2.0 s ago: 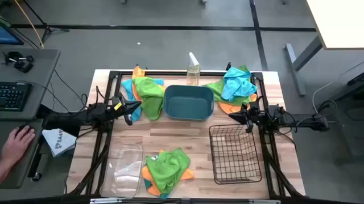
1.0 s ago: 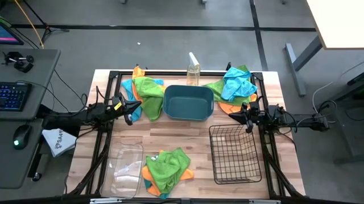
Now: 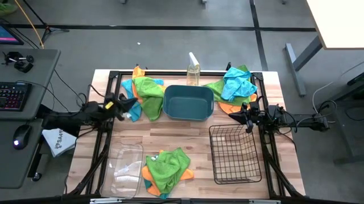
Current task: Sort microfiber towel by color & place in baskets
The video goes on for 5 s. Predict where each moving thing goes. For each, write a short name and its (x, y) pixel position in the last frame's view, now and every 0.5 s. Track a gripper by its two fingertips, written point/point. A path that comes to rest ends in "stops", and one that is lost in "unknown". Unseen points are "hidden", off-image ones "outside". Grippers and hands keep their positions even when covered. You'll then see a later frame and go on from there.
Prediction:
green microfiber towel: (150, 97) (150, 97) (150, 97) (150, 97) (150, 97) (146, 96) (149, 83) (156, 75) (176, 85) (178, 88) (173, 96)
robot's left gripper: (138, 99)/(138, 99) (153, 86)/(153, 86) (141, 85)/(142, 86) (136, 85)/(142, 88) (141, 87)/(147, 90) (143, 85)/(144, 85) (141, 66)/(141, 66) (143, 58)/(143, 58) (171, 69)/(171, 69) (174, 77)/(174, 77) (174, 79)/(174, 79)
robot's right gripper: (229, 115)/(229, 115) (229, 115)/(229, 115) (229, 115)/(229, 115) (229, 115)/(229, 115) (229, 115)/(229, 115) (229, 115)/(229, 115) (229, 115)/(229, 115) (244, 88)/(244, 88) (232, 81)/(232, 81) (191, 84)/(194, 75) (172, 90)/(174, 79)

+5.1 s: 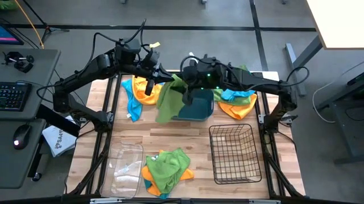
green microfiber towel: (171, 98) (201, 95) (229, 142) (238, 153) (227, 155) (226, 149) stops
blue microfiber towel: (237, 84) (237, 84) (237, 84) (237, 84) (237, 84) (237, 84) (237, 84) (237, 84) (235, 84) (222, 87) (198, 96)
robot's left gripper: (174, 79)/(174, 79) (159, 64)/(160, 69) (165, 72)/(166, 77) (165, 67)/(166, 73) (161, 66)/(162, 71) (157, 65)/(159, 70) (150, 77)/(153, 81) (150, 86)/(153, 89) (155, 79)/(158, 83) (166, 66)/(167, 72) (176, 68)/(177, 79)
robot's right gripper: (171, 89)/(173, 81) (201, 85)/(201, 85) (225, 128)/(225, 128) (229, 147)/(230, 147) (226, 153)/(231, 148) (225, 121)/(236, 117) (229, 100)/(241, 99) (225, 96)/(234, 100) (224, 96)/(225, 96) (225, 64)/(225, 64) (195, 76)/(195, 76)

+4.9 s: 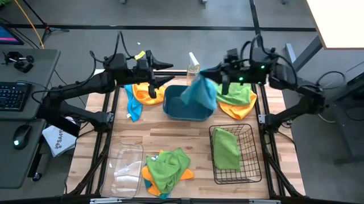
blue microfiber towel: (201, 92) (182, 106) (169, 109) (166, 103) (158, 99) (150, 95) (130, 116) (125, 147) (121, 168) (121, 156) (123, 160)
robot's left gripper: (174, 67)/(175, 77) (176, 85)/(170, 97) (173, 93)/(165, 104) (182, 100)/(174, 109) (178, 107)/(177, 108) (155, 103)/(155, 103) (138, 112)/(138, 112) (134, 152)/(134, 152) (129, 179)/(129, 179) (126, 167)/(126, 167) (130, 167)/(130, 167)
robot's right gripper: (200, 73)/(200, 73) (180, 86)/(180, 86) (169, 87)/(169, 87) (170, 77)/(170, 77) (170, 77)/(170, 77) (175, 78)/(176, 67) (209, 70)/(217, 59) (214, 76)/(222, 64) (212, 75)/(221, 67) (209, 85)/(218, 76) (214, 87)/(223, 77)

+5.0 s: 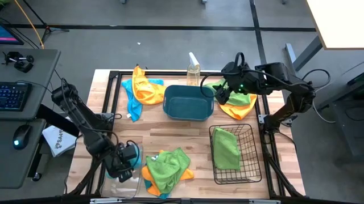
green microfiber towel: (168, 168) (168, 168) (168, 168) (168, 168) (168, 168) (168, 168) (168, 168) (169, 162) (170, 147) (172, 132) (177, 123)
robot's left gripper: (130, 167)/(130, 167) (125, 171)/(125, 171) (130, 165)/(130, 172) (123, 160)/(123, 171) (130, 146)/(132, 156) (155, 124)/(157, 134) (157, 148)/(155, 158) (164, 161)/(161, 171) (164, 160)/(164, 161) (167, 114)/(167, 114) (174, 108)/(174, 108)
robot's right gripper: (214, 87)/(223, 77) (215, 87)/(224, 76) (215, 87)/(224, 76) (216, 87)/(224, 77) (216, 87)/(224, 77) (217, 89)/(226, 79) (217, 121)/(223, 110) (221, 136)/(227, 125) (215, 138)/(221, 126) (184, 139)/(187, 124) (176, 125)/(180, 111)

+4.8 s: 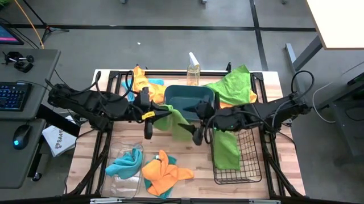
green microfiber towel: (173, 123) (182, 124) (191, 126) (204, 135) (220, 145) (232, 154) stops
robot's left gripper: (171, 111)/(171, 111) (174, 106)/(174, 106) (167, 103)/(167, 106) (143, 88)/(147, 96) (147, 92)/(151, 99) (148, 94)/(151, 101) (148, 97)/(151, 104) (149, 99)/(151, 107) (147, 92)/(151, 99) (145, 82)/(150, 88) (141, 77)/(145, 85)
robot's right gripper: (179, 125)/(184, 111) (169, 130)/(172, 116) (185, 122)/(185, 122) (235, 122)/(235, 122) (231, 149)/(231, 149) (235, 152)/(237, 151) (239, 152)/(247, 144) (230, 102)/(242, 99) (238, 97)/(249, 99) (240, 98)/(250, 99) (241, 97)/(242, 98)

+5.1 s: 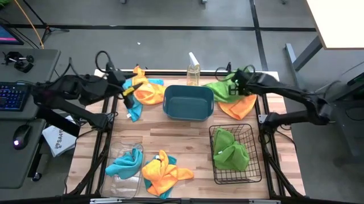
green microfiber towel: (229, 88) (243, 91) (246, 115) (250, 139) (237, 142) (230, 143) (231, 143) (231, 147) stops
robot's left gripper: (138, 74)/(142, 82) (132, 62)/(138, 69) (138, 58)/(143, 67) (137, 54)/(143, 63) (141, 57)/(146, 65) (142, 60)/(147, 69) (142, 63)/(147, 71) (142, 63)/(147, 71) (142, 63)/(147, 71) (143, 63)/(147, 71) (145, 67)/(149, 74)
robot's right gripper: (241, 91)/(241, 91) (249, 79)/(249, 79) (247, 131)/(247, 131) (264, 130)/(264, 130) (234, 146)/(234, 146) (235, 165)/(235, 165) (236, 161)/(236, 161) (236, 173)/(239, 169) (231, 155)/(236, 149) (223, 113)/(231, 109) (240, 90)/(249, 92)

